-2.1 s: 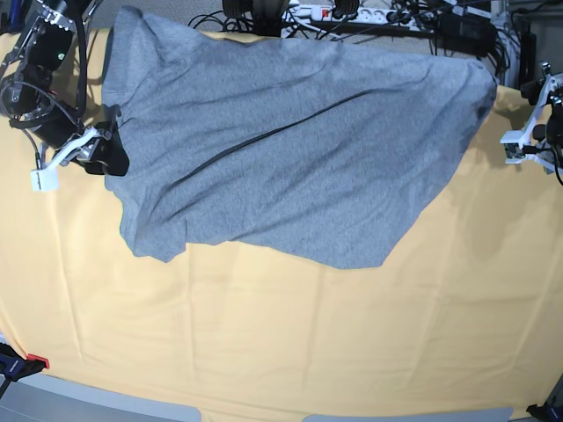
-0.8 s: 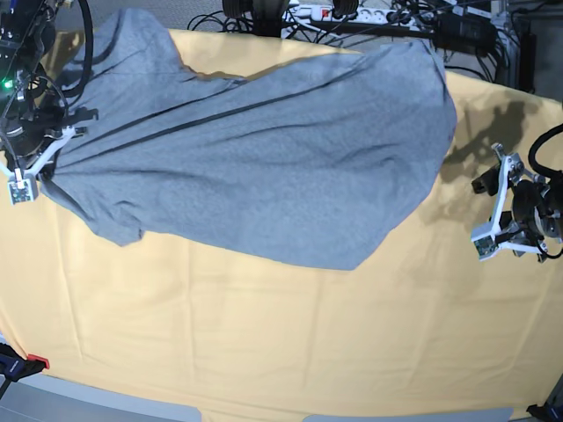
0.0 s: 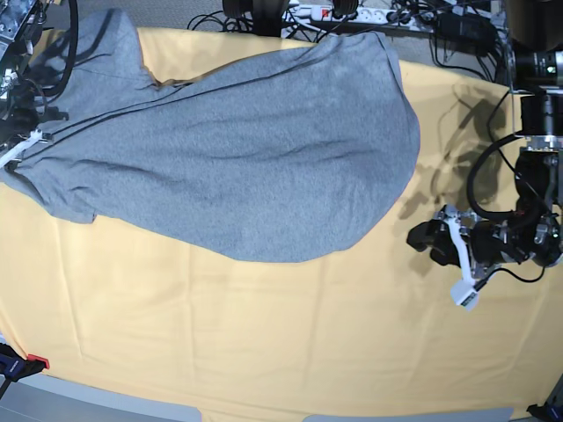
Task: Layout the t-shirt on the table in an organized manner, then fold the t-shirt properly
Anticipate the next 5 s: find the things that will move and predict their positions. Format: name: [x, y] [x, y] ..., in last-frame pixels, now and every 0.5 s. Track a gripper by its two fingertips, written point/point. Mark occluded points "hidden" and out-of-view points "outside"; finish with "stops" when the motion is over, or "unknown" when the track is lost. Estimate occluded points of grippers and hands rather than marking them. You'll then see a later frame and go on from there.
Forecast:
grey t-shirt: [225, 145] [225, 145] [223, 146] [240, 164] [248, 179] [247, 189] [239, 186] stops
robot's left gripper: [433, 253]/[412, 239] [388, 230]/[370, 219] [371, 235]/[370, 234] [422, 289]/[420, 288] [434, 323]/[433, 322] [430, 369]/[426, 367] [456, 331]/[425, 321] [454, 267]/[442, 256] [453, 190]/[440, 173] [422, 154]/[407, 139] [396, 153]/[395, 152]
robot's right gripper: [17, 175]/outside [26, 178]/[5, 177] [31, 180]/[9, 179] [49, 185]/[26, 186] [58, 184]/[36, 187] [58, 183]/[36, 185] [60, 183]/[38, 186] [85, 176]/[63, 184] stops

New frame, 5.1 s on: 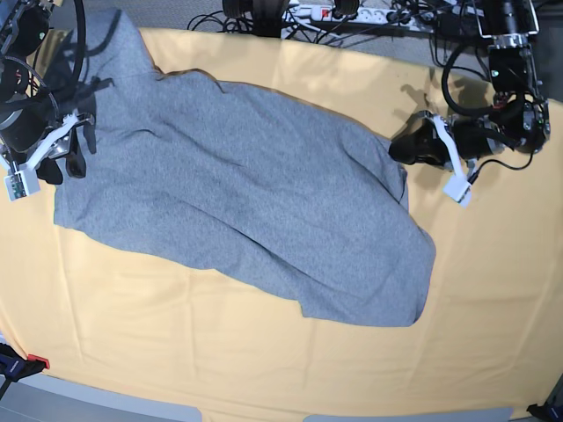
grey t-shirt: [239, 186] [243, 185] [247, 185] [246, 185] [237, 187] [230, 189] stops
robot's left gripper: [398, 157]/[398, 157] [425, 170]/[425, 169] [469, 175]/[468, 173] [454, 203]/[454, 202] [410, 238]/[409, 237] [378, 301]/[377, 300] [381, 300]/[362, 282] [389, 245]/[372, 228] [379, 215]/[363, 198] [344, 214]/[332, 200] [345, 218]/[343, 215]

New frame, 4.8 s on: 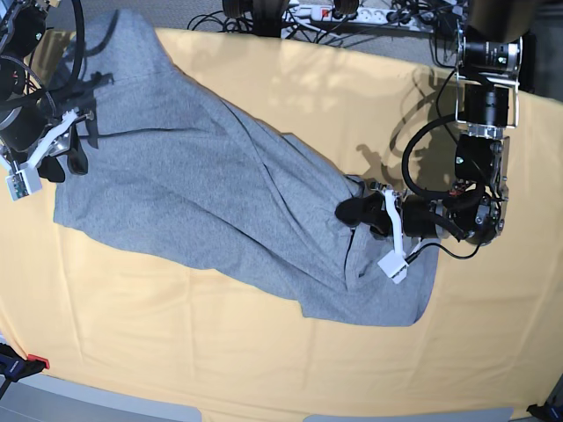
grey t-shirt: [228, 190] [228, 190] [228, 190] [229, 190] [230, 189] [230, 189] [233, 185] [236, 182] [238, 180] stops
robot's left gripper: [344, 215]/[344, 214] [352, 227]/[337, 211] [371, 241]/[358, 232] [355, 234]/[354, 234] [360, 260]/[359, 259] [382, 248]/[382, 247] [371, 144]/[370, 142] [403, 124]/[402, 123] [409, 124]/[408, 123] [409, 124]/[408, 123] [433, 139]/[433, 137]
robot's right gripper: [89, 173]/[68, 183] [89, 173]/[68, 182] [89, 173]/[68, 182] [89, 173]/[68, 182] [90, 165]/[70, 177] [94, 150]/[74, 163] [56, 130]/[37, 140] [72, 72]/[53, 77] [81, 81]/[61, 80] [73, 87]/[72, 87] [70, 91]/[69, 91]

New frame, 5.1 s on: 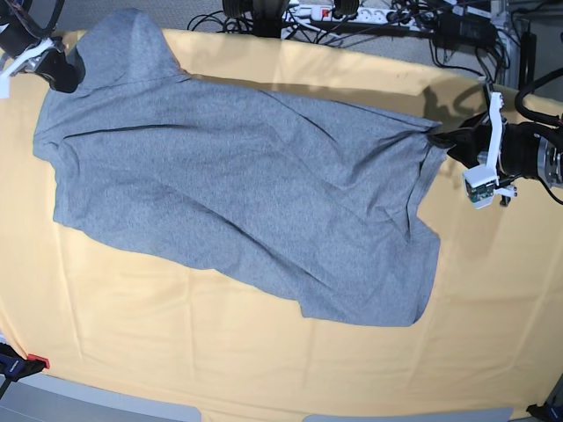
robot's left gripper: [433, 138]/[433, 136] [429, 133]/[429, 132] [429, 133]/[429, 132] [429, 133]/[429, 132] [429, 133]/[429, 132] [429, 133]/[429, 132] [429, 133]/[429, 132] [429, 133]/[429, 132] [431, 142]/[431, 141] [441, 131]/[441, 129] [461, 133]/[461, 131]
robot's right gripper: [70, 93]/[69, 93] [76, 85]/[58, 84] [78, 83]/[70, 82] [66, 94]/[66, 94] [73, 80]/[50, 80] [69, 80]/[51, 77] [72, 82]/[57, 78] [68, 89]/[62, 88] [63, 94]/[61, 94] [28, 97]/[26, 98] [14, 90]/[12, 91]

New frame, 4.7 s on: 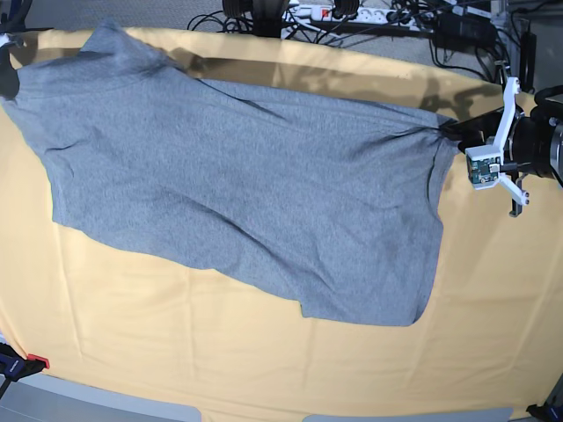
grey t-shirt: [239, 177] [244, 173] [249, 169] [263, 147] [273, 133] [274, 139] [274, 146] stops
robot's left gripper: [447, 132]/[447, 130] [475, 134]/[475, 133] [477, 135]/[477, 134] [464, 66]/[464, 64] [482, 23]/[482, 21] [491, 61]/[490, 21] [511, 201]/[492, 163] [515, 252]/[488, 237] [499, 254]/[473, 239] stops
robot's right gripper: [12, 98]/[10, 98] [14, 91]/[12, 91] [20, 74]/[17, 75] [27, 46]/[25, 47] [59, 39]/[57, 39] [61, 40]/[37, 51] [32, 74]/[5, 85] [51, 124]/[24, 138] [118, 187]/[91, 202] [123, 215]/[101, 221] [131, 205]/[128, 206]

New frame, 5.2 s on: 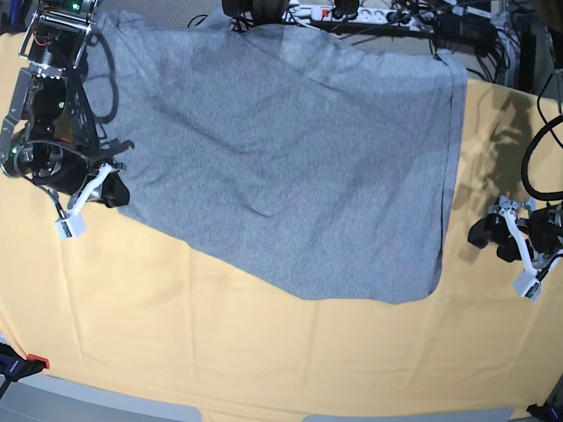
grey t-shirt: [274, 146] [281, 143] [290, 139] [293, 140] [308, 139] [322, 138] [330, 139] [329, 139] [330, 139] [322, 142] [313, 146]
robot's right gripper: [130, 205]/[128, 205] [152, 166]/[149, 169] [167, 131]/[164, 134] [168, 156]/[165, 159] [186, 149]/[183, 153] [240, 93]/[238, 97] [266, 62]/[258, 91] [234, 125]/[213, 155] [233, 128]/[212, 149] [233, 188]/[231, 190] [178, 244]/[176, 246]

